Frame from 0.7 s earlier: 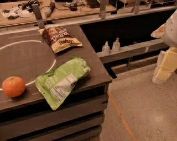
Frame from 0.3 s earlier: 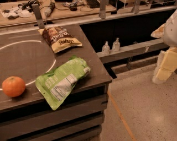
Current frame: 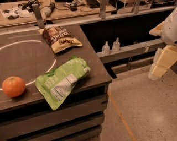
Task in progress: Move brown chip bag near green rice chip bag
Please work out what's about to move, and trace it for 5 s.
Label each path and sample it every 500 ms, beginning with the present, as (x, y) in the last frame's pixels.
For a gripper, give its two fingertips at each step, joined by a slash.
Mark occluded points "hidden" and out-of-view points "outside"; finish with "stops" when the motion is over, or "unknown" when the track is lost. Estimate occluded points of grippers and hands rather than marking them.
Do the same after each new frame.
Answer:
brown chip bag: (59, 39) (59, 39) (59, 39) (59, 39) (59, 39) (59, 39) (59, 39) (58, 38) (55, 36) (54, 34) (56, 33)
robot gripper: (153, 78)/(150, 75) (130, 59)/(129, 55) (109, 47)/(108, 44) (89, 42)/(89, 39) (81, 41)/(81, 38) (78, 43)/(78, 39) (71, 46)/(71, 40) (66, 46)/(67, 42) (63, 45)/(64, 42) (63, 42)/(63, 40) (64, 38)/(65, 36)

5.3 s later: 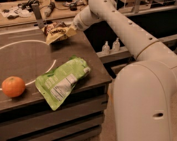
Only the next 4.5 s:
brown chip bag: (57, 33) (59, 33) (57, 34) (53, 36) (50, 38) (49, 41) (50, 44) (51, 50) (53, 61) (53, 61)
robot gripper: (65, 35)/(65, 34) (66, 33)/(67, 32) (63, 34)/(63, 32) (58, 35)/(58, 33) (55, 36)/(55, 34) (54, 37)/(55, 36) (55, 40)/(56, 39) (54, 45)/(56, 41) (52, 51)/(55, 41) (51, 49)/(55, 39)

